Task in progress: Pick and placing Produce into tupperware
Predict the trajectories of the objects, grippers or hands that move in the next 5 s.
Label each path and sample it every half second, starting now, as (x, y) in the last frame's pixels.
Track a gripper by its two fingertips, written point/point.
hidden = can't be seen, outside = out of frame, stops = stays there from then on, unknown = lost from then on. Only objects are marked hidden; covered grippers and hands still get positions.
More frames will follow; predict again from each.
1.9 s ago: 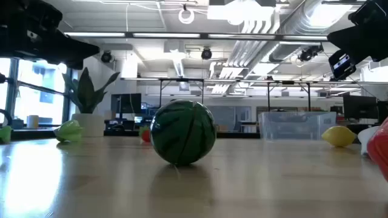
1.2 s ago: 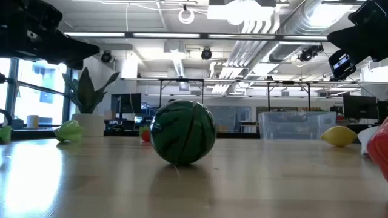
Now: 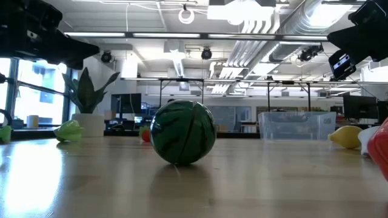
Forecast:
yellow lemon: (347, 137) (346, 137) (341, 136) (336, 136) (340, 136) (343, 137) (346, 137) (344, 137) (342, 136) (340, 136) (338, 136)
robot's left gripper: (104, 52)/(104, 52) (104, 52)/(104, 52) (106, 43)/(106, 43) (102, 16)/(102, 16) outside outside outside outside (156, 28)/(156, 28) (160, 39)/(160, 39) (159, 39)/(159, 39)
robot's right gripper: (311, 54)/(311, 54) (311, 54)/(311, 54) (310, 34)/(310, 34) (297, 26)/(297, 26) outside outside outside (233, 9)/(233, 9) (259, 81)/(259, 81) (262, 125)/(262, 125) (245, 131)/(245, 131)

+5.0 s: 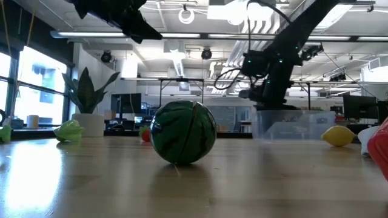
clear plastic container: (293, 126) (252, 124) (218, 125) (206, 125) stops
yellow lemon: (338, 136) (341, 136) (346, 137) (346, 137) (342, 136) (339, 136) (339, 136) (344, 137) (345, 137) (343, 136) (341, 136)
robot's left gripper: (159, 39)/(159, 39) (156, 44)/(156, 44) (156, 44)/(156, 44) (156, 44)/(156, 44) (157, 43)/(157, 43) (157, 42)/(157, 42) (157, 42)/(157, 42) (157, 42)/(157, 42) (157, 41)/(157, 41) (126, 8)/(126, 8) (105, 0)/(105, 0)
robot's right gripper: (245, 131)/(245, 131) (214, 132)/(214, 132) (173, 136)/(173, 136) (180, 126)/(180, 126) (213, 131)/(213, 131) (206, 131)/(206, 131) (185, 128)/(185, 128) (189, 129)/(189, 129) (191, 120)/(191, 120) (194, 53)/(194, 53) (254, 32)/(254, 32)

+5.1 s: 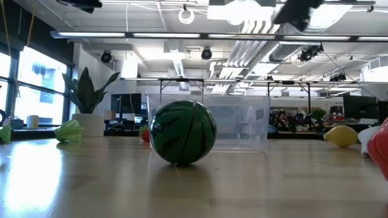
robot's left gripper: (102, 8)/(102, 8) (103, 28)/(102, 28) (101, 29)/(100, 28) (92, 32)/(86, 27) (90, 17)/(85, 13) (81, 12)/(75, 8) stops
robot's right gripper: (266, 35)/(266, 35) (292, 36)/(292, 36) (296, 40)/(291, 43) (301, 46)/(296, 50) (308, 58)/(302, 62) (323, 74)/(319, 77) (317, 86)/(313, 88) (305, 102)/(304, 105) (323, 120)/(322, 121) (317, 126)/(315, 125) (316, 132)/(312, 131)

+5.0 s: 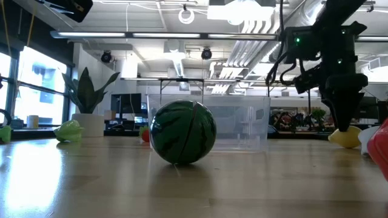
yellow lemon: (347, 137) (355, 137) (356, 137) (356, 137) (356, 137) (355, 137) hidden hidden hidden hidden hidden
robot's right gripper: (316, 132)/(312, 131) (328, 147)/(323, 145) (332, 147)/(329, 144) (332, 147)/(329, 144) (331, 147)/(329, 144) (330, 146)/(328, 144) (295, 112)/(294, 114) outside/(229, 13) (203, 8)/(199, 22) (198, 112)/(196, 115) (196, 135)/(195, 136)

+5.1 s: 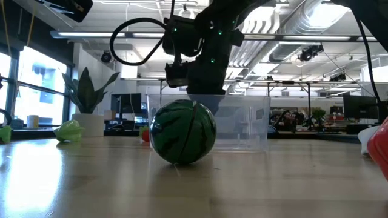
robot's right gripper: (196, 135)/(195, 136) (196, 135)/(195, 136) (196, 136)/(195, 136) (192, 135)/(191, 135) (196, 133)/(196, 134) (210, 88)/(208, 96) (256, 8)/(248, 29) outside outside outside outside/(382, 88)

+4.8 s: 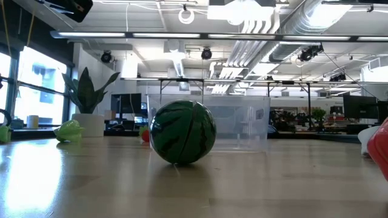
robot's right gripper: outside outside/(383, 88) outside/(377, 106) outside/(364, 125) outside/(373, 161) outside/(360, 165) outside/(358, 177) outside/(357, 177) outside/(360, 178) stops

